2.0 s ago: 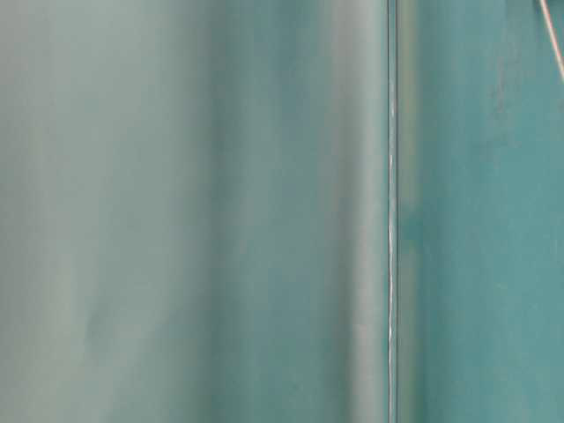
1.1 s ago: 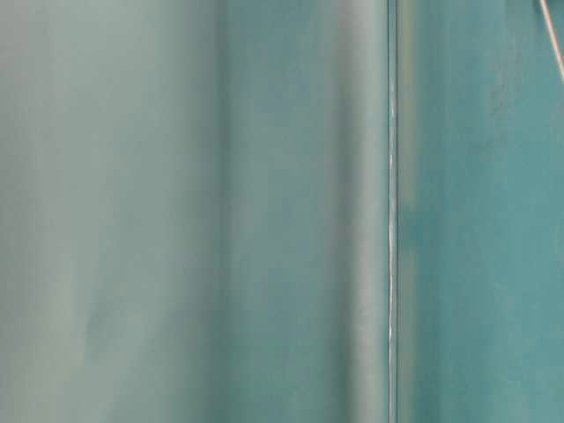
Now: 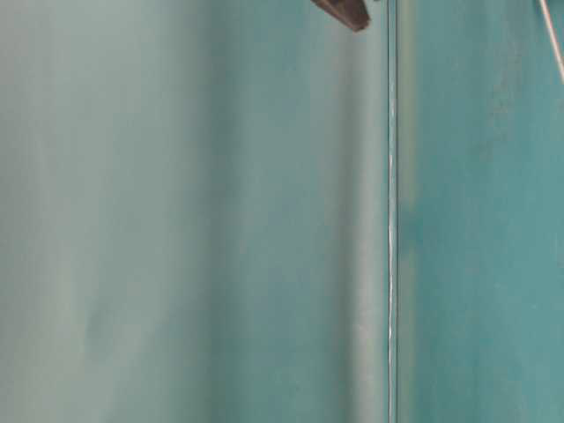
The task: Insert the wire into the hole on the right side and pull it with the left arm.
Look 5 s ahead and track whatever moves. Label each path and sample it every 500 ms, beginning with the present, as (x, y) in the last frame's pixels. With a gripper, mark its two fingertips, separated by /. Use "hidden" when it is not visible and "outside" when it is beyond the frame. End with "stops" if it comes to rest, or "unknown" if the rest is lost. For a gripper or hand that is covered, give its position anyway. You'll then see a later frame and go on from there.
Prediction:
thin white wire: (553, 44) (553, 44) (553, 44) (553, 44) (553, 53) (550, 75) (518, 89) (437, 91) (389, 84) (422, 64) (460, 43)
right gripper: (361, 26)/(377, 0) (438, 58)/(475, 26) (487, 88)/(531, 61) (517, 101)/(559, 77) (534, 102)/(562, 83) (545, 99)/(560, 90) (520, 93)/(526, 88) (435, 79)/(442, 74) (384, 59)/(392, 53) (416, 13)/(424, 9) outside

